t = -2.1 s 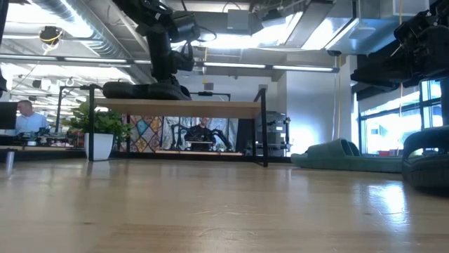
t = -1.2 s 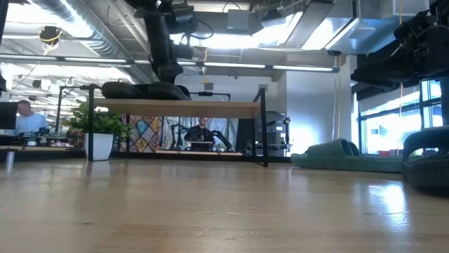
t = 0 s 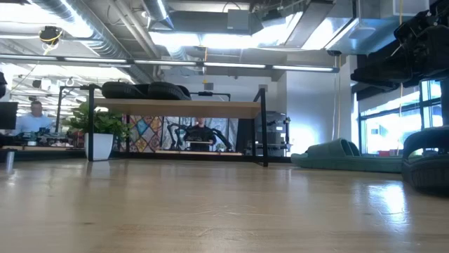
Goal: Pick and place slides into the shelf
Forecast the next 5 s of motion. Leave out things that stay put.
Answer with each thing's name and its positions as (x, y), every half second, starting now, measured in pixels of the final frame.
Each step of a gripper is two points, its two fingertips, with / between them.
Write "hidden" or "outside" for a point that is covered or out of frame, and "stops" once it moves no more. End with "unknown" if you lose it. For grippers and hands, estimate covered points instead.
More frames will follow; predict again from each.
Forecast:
robot's left gripper: outside outside (144, 43)/(144, 40) (135, 78)/(136, 78) (135, 80)/(135, 80) (135, 80)/(135, 81) (135, 80)/(135, 81) (135, 80)/(135, 81) (135, 80)/(135, 81) (136, 76)/(135, 81) (140, 66)/(138, 73)
robot's right gripper: (354, 74)/(350, 78) (354, 74)/(350, 78) (354, 74)/(350, 77) (353, 71)/(350, 75) (353, 70)/(350, 75) (354, 49)/(350, 55) (336, 17)/(330, 24) (405, 51)/(398, 61) outside outside outside

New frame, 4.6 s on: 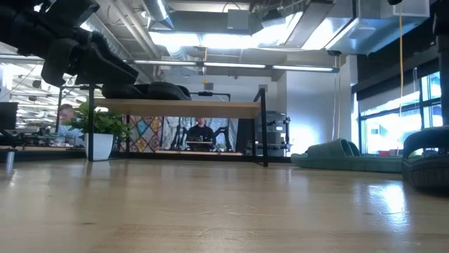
black slide sandal: hidden hidden hidden hidden hidden hidden hidden hidden hidden (330, 49) (259, 107)
robot's left gripper: (137, 74)/(135, 80) (140, 66)/(138, 73) (140, 66)/(138, 73) (141, 68)/(140, 74) (144, 72)/(145, 79) stops
robot's right gripper: outside outside outside outside outside outside outside outside outside (299, 57)/(299, 57) (241, 110)/(242, 110)

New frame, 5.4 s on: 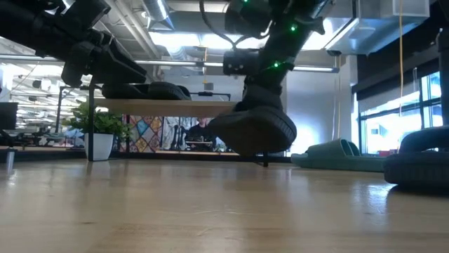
black slide sandal: (253, 130) (250, 143) (249, 145) (247, 145) (246, 145) (244, 150) (243, 155) (243, 156) (243, 156) (240, 156) (229, 154)
robot's left gripper: (145, 73)/(145, 80) (145, 74)/(145, 79) (154, 102)/(153, 101) (178, 123)/(182, 121) (195, 146)/(202, 147) stops
robot's right gripper: (241, 124)/(241, 123) (236, 143)/(236, 143) (233, 142)/(233, 141) (227, 142)/(227, 141) (226, 142)/(227, 140) (225, 146)/(226, 142) (225, 145)/(225, 137) (247, 109)/(243, 104) (287, 100)/(269, 114) (275, 170)/(258, 175) (230, 163)/(224, 162)

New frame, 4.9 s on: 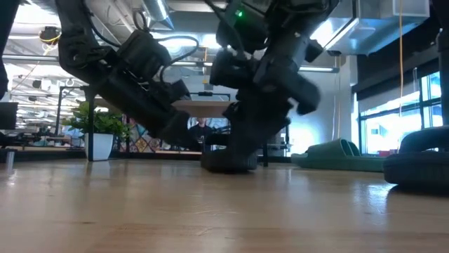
black slide sandal: (229, 154) (229, 153) (229, 153) (229, 153) (229, 153) (229, 153) (229, 153) (229, 153) (229, 153) (237, 153) (244, 153)
robot's left gripper: (192, 146)/(199, 149) (199, 138)/(207, 140) (203, 138)/(208, 141) (182, 107)/(180, 106) (168, 94)/(161, 92) (157, 105)/(148, 104) stops
robot's right gripper: (233, 163)/(225, 163) (223, 160)/(219, 159) (219, 163)/(216, 161) (214, 160)/(214, 155) (212, 158)/(211, 153) (198, 143)/(200, 137) (225, 161)/(224, 154) (225, 158)/(225, 157) (227, 158)/(227, 158) (238, 160)/(238, 159) (241, 158)/(241, 158)

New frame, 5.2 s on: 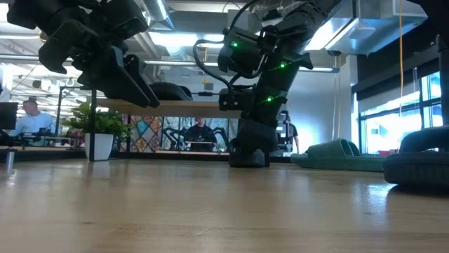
black slide sandal: (428, 160) (428, 160) (428, 160) (428, 160) (428, 160) (428, 160) (428, 159) (428, 158) (428, 157) (393, 108) (255, 39)
robot's left gripper: (157, 105)/(147, 105) (157, 105)/(147, 105) (157, 105)/(147, 105) (156, 106)/(147, 105) (152, 110)/(143, 111) (152, 110)/(143, 111) (151, 112)/(141, 113) (147, 112)/(135, 113) (146, 113)/(135, 113) (117, 121)/(93, 118) (94, 71)/(58, 56)
robot's right gripper: (241, 157)/(241, 157) (241, 159)/(241, 155) (240, 162)/(242, 153) (239, 153)/(239, 143) (287, 104)/(286, 94) (385, 66)/(383, 61) outside outside outside (426, 108)/(426, 108) (259, 36)/(259, 36)

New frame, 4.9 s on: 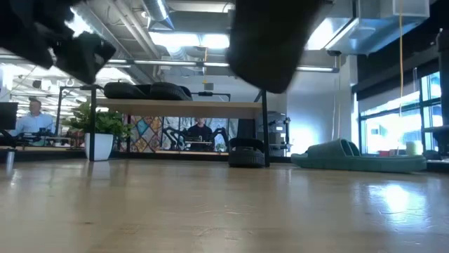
black slide sandal: (272, 34) (202, 71) (198, 138) (198, 150) stops
robot's left gripper: (90, 81)/(52, 67) (86, 70)/(51, 59) (72, 80)/(32, 70) (76, 81)/(38, 72) stops
robot's right gripper: (283, 30)/(283, 30) (216, 74)/(216, 74) (210, 134)/(210, 134) (210, 143)/(212, 139) (207, 143)/(212, 133) (197, 110)/(200, 105) (168, 117)/(172, 113) (185, 150)/(186, 147) (184, 152)/(184, 152) (175, 155)/(175, 155) (180, 155)/(180, 155)

